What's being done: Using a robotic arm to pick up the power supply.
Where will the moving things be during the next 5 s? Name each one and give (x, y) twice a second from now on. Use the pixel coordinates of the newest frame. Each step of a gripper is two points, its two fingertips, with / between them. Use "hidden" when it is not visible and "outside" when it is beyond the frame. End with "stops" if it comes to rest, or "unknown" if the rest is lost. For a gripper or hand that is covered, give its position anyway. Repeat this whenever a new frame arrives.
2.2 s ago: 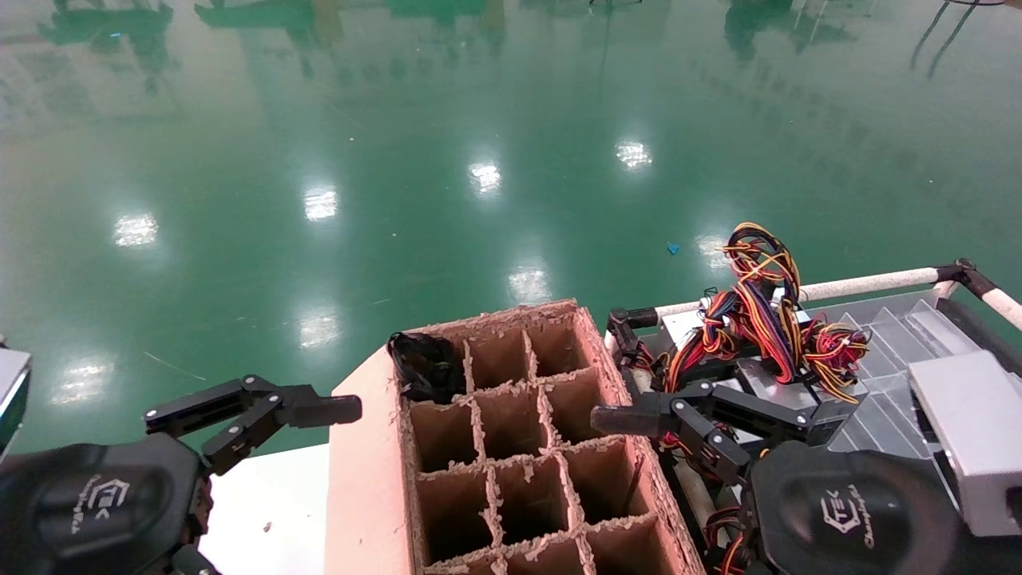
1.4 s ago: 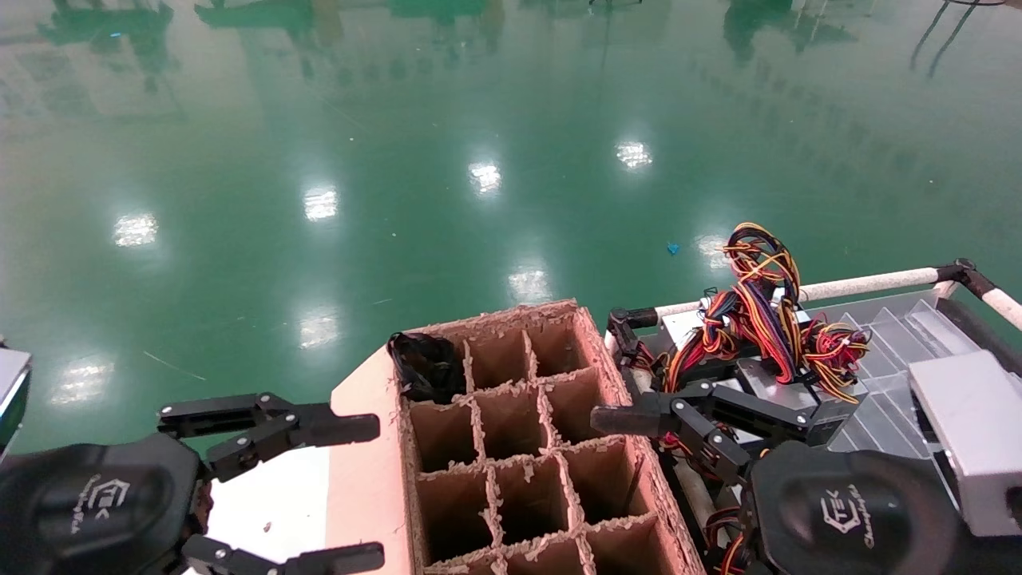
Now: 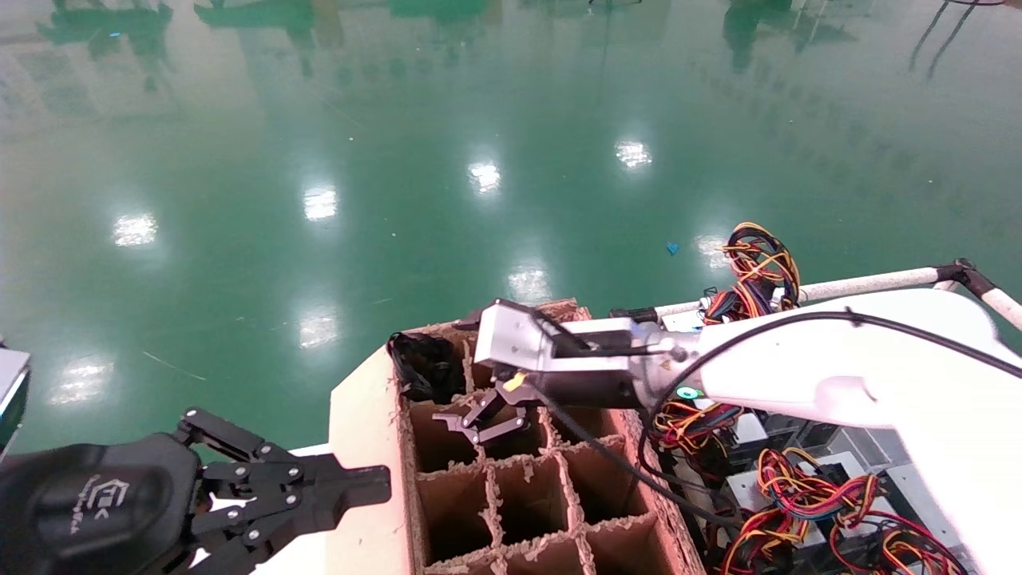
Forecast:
grey power supply with black cables: (431, 385) (431, 384) (431, 384) (431, 383) (429, 374) (426, 365) (486, 318) (588, 248) (819, 264) (945, 300) hidden
robot's left gripper: (391, 482)/(390, 473) (390, 493)/(389, 463) (382, 528)/(381, 435) (364, 568)/(366, 411) outside/(359, 405) stops
robot's right gripper: (447, 415)/(459, 345) (437, 408)/(443, 343) (424, 400)/(431, 349) (416, 399)/(420, 374) (408, 386)/(410, 379) (414, 341)/(415, 337) (460, 249)/(462, 246) (621, 141)/(623, 138) (912, 106)/(915, 103) outside outside

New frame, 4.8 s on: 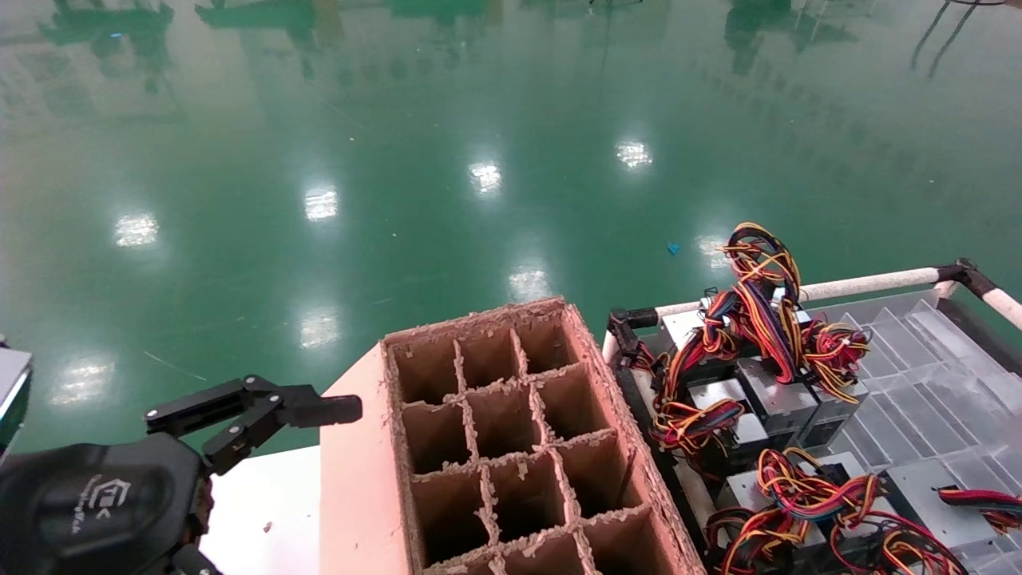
grey power supply with black cables: hidden hidden hidden (1016, 530) (1003, 540) (1000, 548) (1003, 555) (1005, 555) (1001, 545) stops

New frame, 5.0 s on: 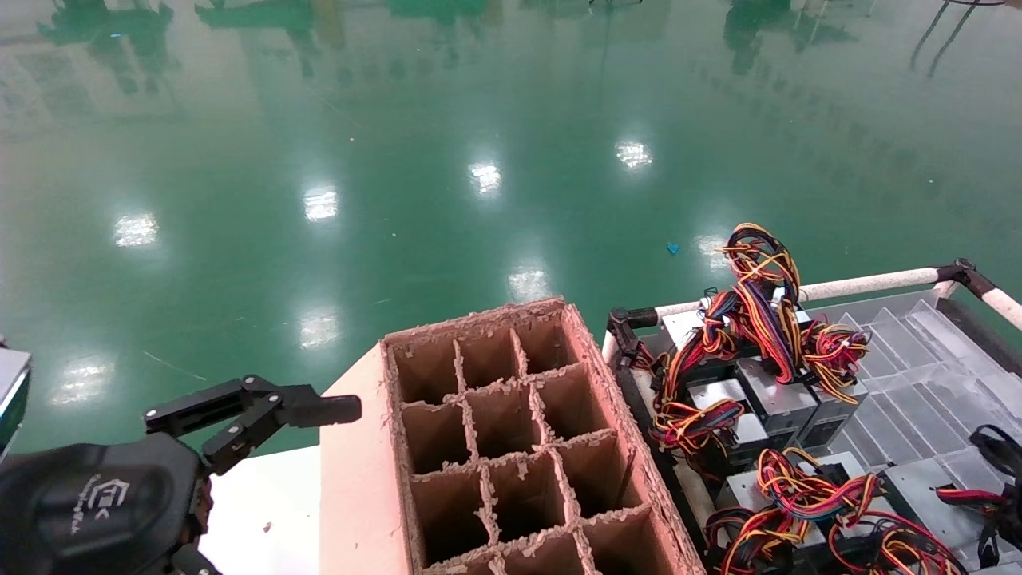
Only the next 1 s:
robot's right gripper: outside (1000, 479)/(1019, 463) (853, 474)/(860, 436)

